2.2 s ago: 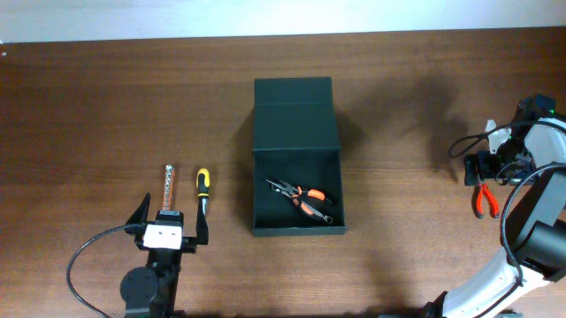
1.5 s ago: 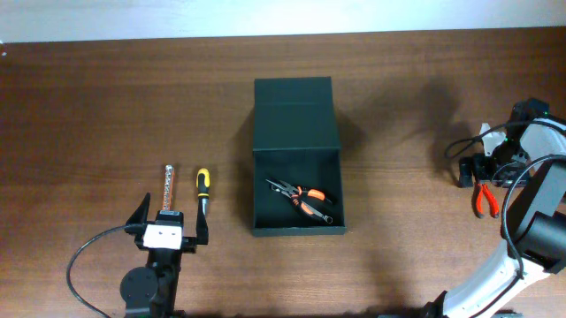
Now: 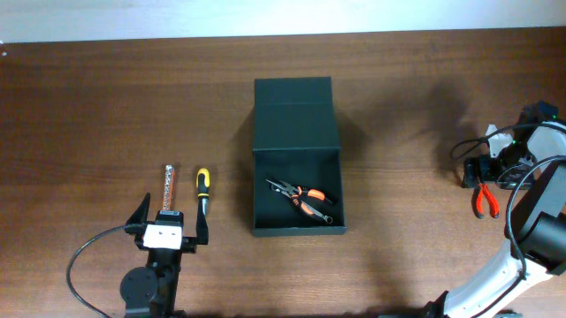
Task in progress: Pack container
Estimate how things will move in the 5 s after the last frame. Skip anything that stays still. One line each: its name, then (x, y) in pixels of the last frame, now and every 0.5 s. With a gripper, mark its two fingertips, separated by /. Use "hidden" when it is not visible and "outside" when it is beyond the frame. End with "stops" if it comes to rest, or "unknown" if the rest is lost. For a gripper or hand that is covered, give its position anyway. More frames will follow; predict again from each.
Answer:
small red-handled cutting pliers: (486, 198) (486, 198) (486, 198) (486, 198) (486, 198) (486, 198) (485, 198) (484, 198) (468, 172) (431, 111) (337, 133)
robot's right gripper: (465, 186)/(505, 187) (465, 185)/(505, 187) (464, 183)/(504, 185) (463, 182)/(502, 184) (467, 185)/(496, 186) (472, 189)/(491, 190) (477, 189)/(485, 190) (480, 188)/(483, 188) (486, 169)/(488, 169) (438, 92)/(440, 92) (309, 130)/(310, 129)

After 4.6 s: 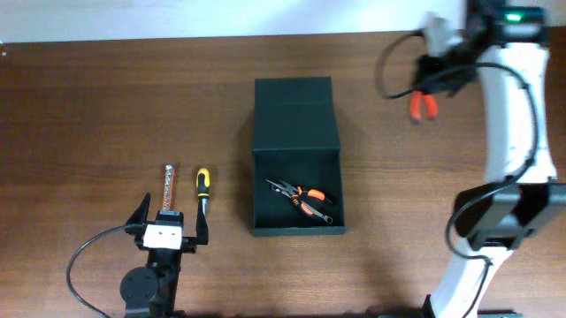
small red-handled cutting pliers: (424, 99) (328, 143) (301, 177) (306, 186) (306, 182) (303, 172) stops
robot's left gripper: (148, 195)/(197, 198) (148, 195)/(197, 198) (148, 195)/(197, 198) (148, 195)/(197, 198) (148, 195)/(197, 198) (148, 195)/(197, 198) (148, 195)/(197, 198) (148, 195)/(197, 198) (148, 195)/(197, 198) (147, 195)/(196, 195) (130, 178)/(185, 177)
robot's right gripper: (406, 86)/(407, 86) (296, 142)/(298, 141) (286, 173)/(287, 172) (286, 182)/(287, 181) (292, 181)/(301, 168) (288, 180)/(313, 151) (304, 91)/(347, 59) (489, 48)/(560, 51) (533, 131)/outside (505, 149)/(558, 169) (504, 148)/(557, 169)

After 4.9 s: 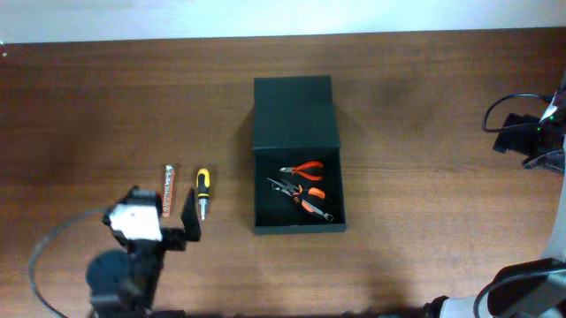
robot's left gripper: (139, 187)/(192, 187) (145, 149)/(193, 149) (161, 153)/(206, 147) (162, 160)/(207, 157) (176, 159)/(219, 159) (172, 170)/(214, 165) (180, 176)/(220, 171) (182, 186)/(222, 182) (178, 186)/(217, 182) (178, 190)/(217, 186) (181, 186)/(220, 182)

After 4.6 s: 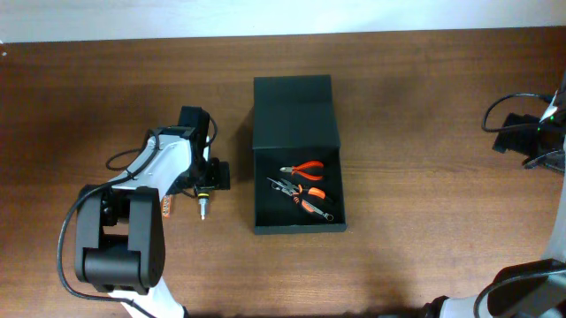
yellow and black screwdriver: (203, 193) (203, 193) (203, 193) (203, 193) (203, 193) (203, 193) (203, 193) (203, 191) (210, 165) (249, 135) (293, 152)
robot's left gripper: (178, 189)/(217, 185) (181, 186)/(220, 182) (182, 185)/(221, 181) (183, 185)/(222, 180) (182, 184)/(221, 180) (182, 187)/(220, 183) (190, 186)/(213, 184) (196, 186)/(208, 184) (193, 162)/(205, 161) (257, 113)/(270, 117) (295, 134)/(305, 142)

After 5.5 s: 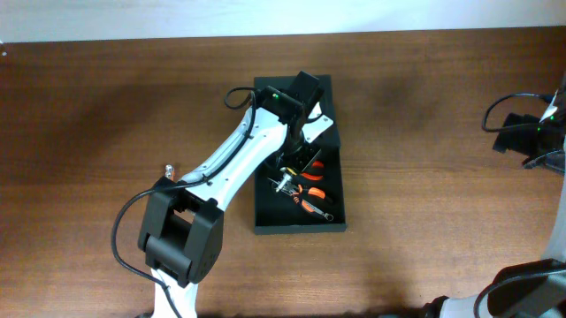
yellow and black screwdriver: (293, 172) (292, 179) (293, 185) stops
robot's left gripper: (294, 158)/(303, 164) (291, 170)/(304, 179) (291, 159)/(313, 174) (258, 78)/(300, 99) (132, 105)/(187, 103) (99, 150)/(153, 135) (142, 178)/(188, 171) (140, 180)/(183, 177) (145, 191)/(185, 189) (143, 186)/(184, 185) (144, 185)/(184, 181)

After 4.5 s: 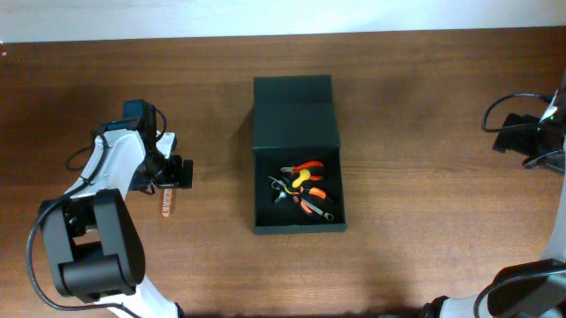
orange socket rail: (167, 190) (167, 190) (167, 190) (167, 190) (167, 190) (168, 190) (167, 186) (195, 135) (277, 142) (305, 171) (312, 190)
robot's left gripper: (143, 186)/(184, 185) (144, 185)/(184, 181) (144, 184)/(184, 181) (144, 188)/(184, 183) (146, 194)/(186, 189) (158, 188)/(174, 186) (166, 192)/(170, 192) (187, 119)/(191, 119) (298, 137)/(301, 139) (303, 170)/(306, 172) (302, 175)/(312, 181)

